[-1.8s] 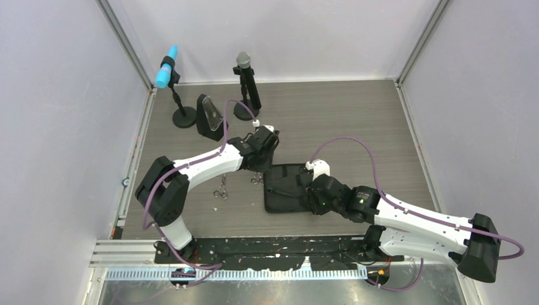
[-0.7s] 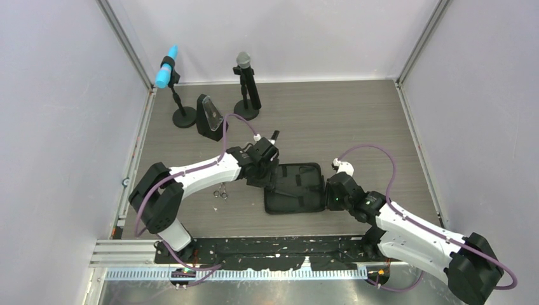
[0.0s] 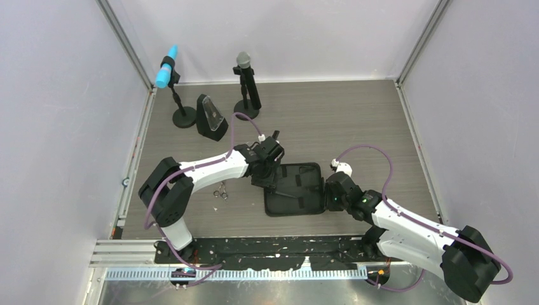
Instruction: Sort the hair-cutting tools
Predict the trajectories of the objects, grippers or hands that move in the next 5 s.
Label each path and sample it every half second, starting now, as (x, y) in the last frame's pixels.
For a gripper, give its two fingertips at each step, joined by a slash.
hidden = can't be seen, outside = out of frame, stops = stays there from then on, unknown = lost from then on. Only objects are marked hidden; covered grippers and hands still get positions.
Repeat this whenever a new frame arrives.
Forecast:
black open tool case: (294, 190) (294, 190) (294, 189) (293, 189) (287, 192) (282, 194) stops
black hair clip: (286, 195) (287, 195) (287, 195) (285, 195) (278, 195) (272, 195) (272, 195) hidden hidden hidden hidden
robot's left gripper: (266, 186)/(274, 187) (267, 188)/(275, 189) (264, 188)/(273, 190) (259, 197)/(270, 199) (259, 199)/(267, 200) (251, 190)/(257, 191) stops
robot's right gripper: (322, 202)/(326, 202) (322, 202)/(326, 202) (323, 203)/(326, 203) (320, 203)/(324, 203) (303, 211)/(307, 211) (308, 221)/(311, 219) (305, 233)/(308, 230) (298, 227)/(301, 224) (292, 222)/(295, 219) (285, 223)/(291, 213) (290, 224)/(295, 216)

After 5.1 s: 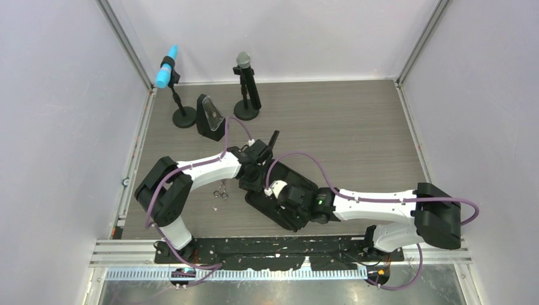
black open tool case: (282, 195) (283, 196) (284, 199) (285, 206) (286, 208) (286, 208) (285, 208) (283, 204) (282, 199) stops
robot's right gripper: (290, 225)/(296, 217) (294, 225)/(295, 222) (287, 219)/(288, 218) (280, 221)/(281, 220) (278, 216)/(285, 208) (313, 216)/(326, 211) (316, 213)/(326, 211) (316, 198)/(317, 198) (309, 176)/(309, 176) stops

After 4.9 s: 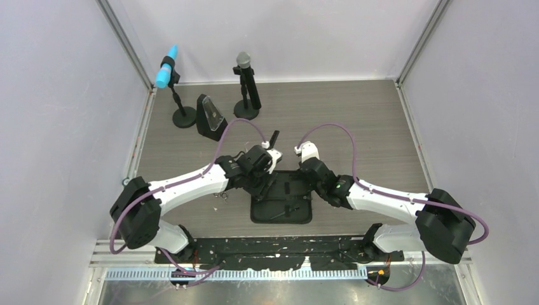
robot's left gripper: (258, 189)/(266, 195) (262, 195)/(267, 201) (264, 197)/(266, 201) (268, 205)/(268, 206) (263, 213)/(264, 215) (263, 205)/(264, 207) (264, 206)/(264, 208) (267, 209)/(268, 211) (272, 210)/(273, 211) (275, 212)/(276, 214) (274, 208)/(278, 216)

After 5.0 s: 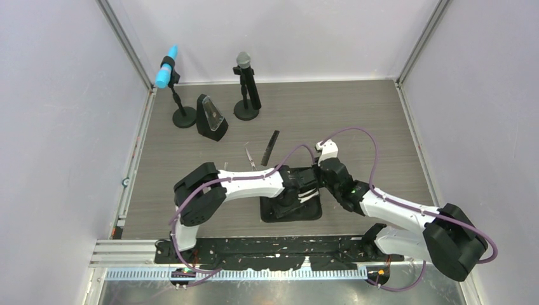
robot's left gripper: (274, 208)/(278, 216) (278, 202)/(285, 213) (274, 203)/(282, 212) (269, 197)/(277, 206) (269, 201)/(278, 208) (272, 202)/(279, 209) (279, 205)/(281, 207) (281, 206)/(281, 206) (286, 203)/(287, 205) (279, 195)/(287, 206) (262, 197)/(275, 202)
robot's right gripper: (312, 171)/(314, 171) (306, 169)/(319, 166) (309, 181)/(322, 178) (313, 188)/(318, 188) stops

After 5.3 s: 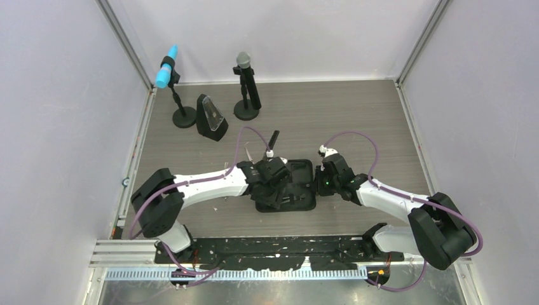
black open tool case: (286, 185) (286, 185) (286, 185) (285, 186) (285, 185) (285, 185) (304, 187) stops
black hair clip: (291, 199) (291, 198) (291, 199) (290, 199) (290, 198) (291, 198) (316, 196) stops
robot's left gripper: (265, 201)/(278, 205) (268, 202)/(281, 206) (275, 200)/(287, 204) (277, 200)/(290, 205) (253, 187)/(267, 188) (256, 189)/(268, 190) (291, 211)/(302, 212) (250, 180)/(263, 179) (214, 177)/(227, 174) (219, 175)/(229, 173) (231, 179)/(233, 179)
robot's right gripper: (313, 190)/(314, 190) (313, 190)/(314, 190) (313, 190)/(314, 190) (313, 190)/(314, 190) (310, 191)/(320, 190) (313, 183)/(326, 182) (317, 179)/(330, 178) (312, 183)/(325, 181) (308, 182)/(321, 180) stops

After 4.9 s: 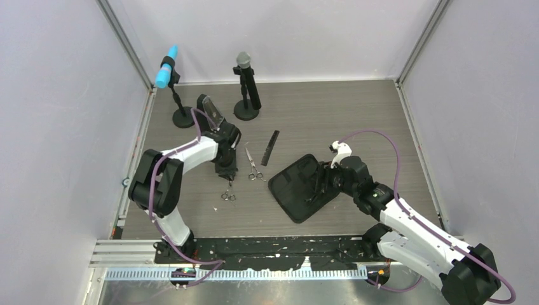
silver scissors: (229, 185) (232, 197) (250, 191) (257, 177) (262, 170) (260, 169) (258, 174) (257, 181) (256, 185) (259, 178) (267, 170)
robot's left gripper: (231, 179)/(233, 178) (233, 187)/(235, 187) (248, 182)/(249, 181) (254, 173)/(256, 172) (260, 169)/(261, 168) (259, 168)/(263, 165) (251, 163)/(258, 159) (254, 160)/(255, 159) (243, 171)/(244, 170) (241, 167)/(241, 167) (247, 164)/(247, 164)
robot's right gripper: (308, 182)/(320, 179) (307, 181)/(319, 179) (280, 193)/(291, 188) (254, 198)/(265, 192) (252, 197)/(258, 194) (258, 195)/(259, 194) (257, 200)/(258, 199) (258, 202)/(259, 201) (257, 197)/(268, 187) (266, 193)/(277, 185) (285, 173)/(294, 171)

